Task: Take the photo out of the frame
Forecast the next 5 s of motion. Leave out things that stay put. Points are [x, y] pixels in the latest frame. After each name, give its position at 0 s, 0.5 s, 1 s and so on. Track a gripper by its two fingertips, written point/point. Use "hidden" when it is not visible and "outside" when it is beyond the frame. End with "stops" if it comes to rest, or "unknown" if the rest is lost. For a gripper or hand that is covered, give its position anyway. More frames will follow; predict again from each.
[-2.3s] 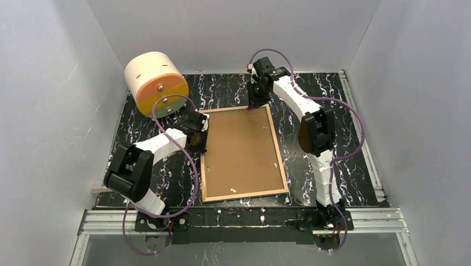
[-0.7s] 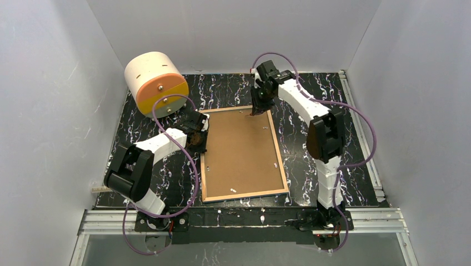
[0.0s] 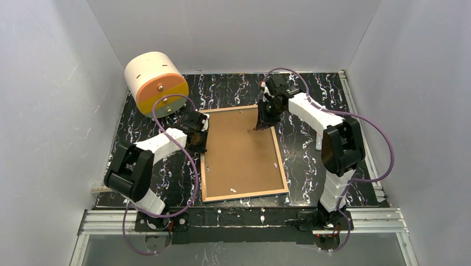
blue and red screwdriver: [260, 127] [275, 134] [303, 133] [297, 139] [297, 148] stops
robot's left gripper: [203, 152]/[205, 152] [202, 151]/[203, 151] [201, 150]/[203, 149] [199, 151]/[204, 150] [192, 152]/[200, 152] [189, 151]/[198, 150] [189, 151]/[198, 150] [189, 151]/[198, 150] [186, 150]/[197, 149] [176, 145]/[195, 142] [155, 151]/[174, 142]
robot's right gripper: [258, 128]/[262, 128] [270, 134]/[275, 134] [299, 133]/[303, 134] [294, 139]/[298, 141] [295, 150]/[299, 151] [296, 149]/[300, 150] [295, 149]/[301, 150] [294, 149]/[301, 150] [292, 141]/[303, 144] [259, 151]/[271, 151] [216, 171]/[230, 168]

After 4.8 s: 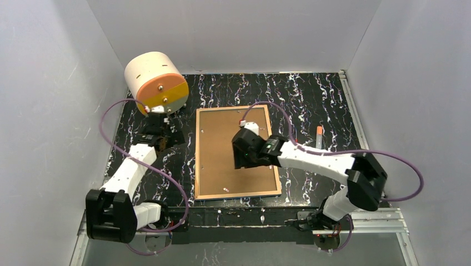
robot's left gripper: [161, 145]/[180, 139] [150, 155]/[169, 145] [144, 160]/[161, 147] [141, 161]/[158, 148] [142, 161]/[159, 148] [143, 161]/[160, 148] [142, 160]/[160, 148] [142, 160]/[160, 147] [148, 157]/[166, 145] [190, 156]/[198, 144] [204, 154]/[210, 144]
robot's right gripper: [236, 164]/[250, 163] [198, 177]/[213, 174] [195, 179]/[208, 177] [192, 176]/[202, 175] [209, 176]/[214, 175] [212, 177]/[220, 175] [212, 177]/[218, 176] [212, 177]/[216, 175] [212, 176]/[216, 175] [208, 174]/[212, 174] [206, 174]/[210, 173]

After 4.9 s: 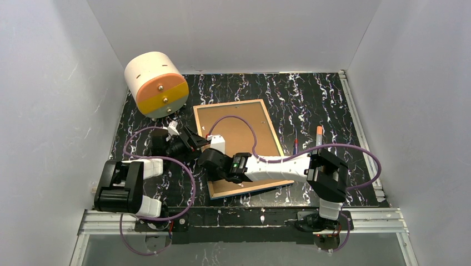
robot's right gripper: [206, 174]/[210, 173] [207, 175]/[210, 174] [206, 175]/[210, 174] [206, 174]/[209, 174] [205, 173]/[209, 173] [206, 173]/[209, 173] [206, 174]/[209, 173] [205, 174]/[211, 173] [197, 170]/[213, 166] [219, 168]/[235, 158] [229, 196]/[238, 177]

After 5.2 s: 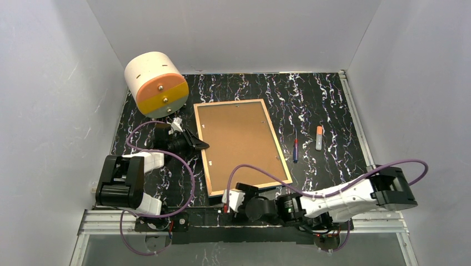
blue wooden picture frame: [239, 145] [239, 145] [239, 144] [238, 144] [238, 144] [238, 143] [238, 141] [238, 134] [241, 129] [239, 123] [226, 128]
brown backing board: [239, 145] [239, 145] [239, 144] [238, 144] [238, 144] [238, 143] [238, 141] [238, 134] [242, 129] [246, 121] hidden
robot's left gripper: [207, 148]/[209, 146] [207, 148]/[209, 146] [207, 148]/[209, 146] [207, 148]/[209, 146] [207, 148]/[209, 146] [207, 147]/[209, 146] [206, 145]/[209, 142] [194, 127]/[203, 119] [190, 110]/[198, 101] [188, 118]/[197, 108] [188, 128]/[199, 117]
robot's right gripper: [231, 208]/[237, 188] [231, 199]/[234, 183] [229, 188]/[231, 178] [229, 182]/[231, 175] [229, 181]/[230, 176] [230, 178]/[231, 175] [229, 174]/[230, 171] [227, 166]/[230, 162] [232, 161]/[237, 157] [239, 147]/[245, 145] [243, 149]/[247, 150]

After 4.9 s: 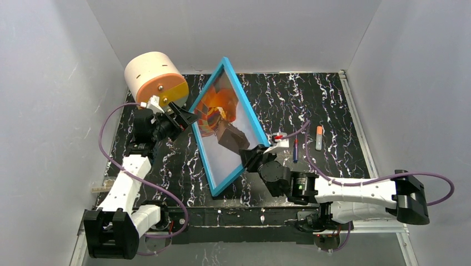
blue wooden picture frame: [225, 127] [229, 133] [229, 142] [229, 147] [229, 147] [230, 147] [232, 145] stops
hot-air balloon photo: [225, 128] [229, 135] [229, 142] stops
robot's left gripper: [188, 126]/[198, 116] [191, 150]/[202, 137] [192, 160]/[202, 148] [193, 159]/[203, 147] [194, 158]/[204, 146] [194, 157]/[204, 146] [197, 153]/[208, 143] [197, 153]/[209, 144] [198, 153]/[210, 144] [192, 153]/[206, 145] [184, 161]/[200, 154]
robot's right gripper: [240, 149]/[245, 150] [253, 151]/[255, 154] [256, 168]/[258, 173] [256, 169]/[261, 184] [261, 171]/[268, 189] [255, 159]/[270, 170] [259, 139]/[275, 145] [266, 144]/[281, 149] [269, 156]/[279, 159] [272, 157]/[280, 160] [273, 157]/[280, 158]

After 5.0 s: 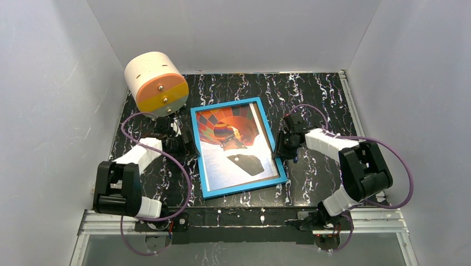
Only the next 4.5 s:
blue wooden picture frame: [235, 146] [236, 143] [233, 139] [228, 147] [213, 152] [204, 152] [196, 149] [192, 148] stops
round cream and orange drawer box: [157, 85] [157, 85] [157, 85] [157, 85] [157, 85] [154, 81] [151, 78] stops
robot's left gripper: [184, 162]/[200, 154] [177, 159]/[194, 153] [164, 149]/[182, 142] [160, 149]/[179, 140] [160, 149]/[178, 140] [160, 149]/[179, 141] [163, 150]/[181, 142] [166, 151]/[184, 143] [173, 151]/[191, 144] [190, 161]/[207, 157]
robot's right gripper: [273, 157]/[280, 158] [276, 152]/[282, 153] [270, 153]/[276, 153] [266, 156]/[273, 156] [251, 167]/[257, 167] [239, 168]/[245, 168] [232, 164]/[237, 164] [228, 164]/[233, 165] [227, 155]/[243, 156] [258, 163]/[274, 169]

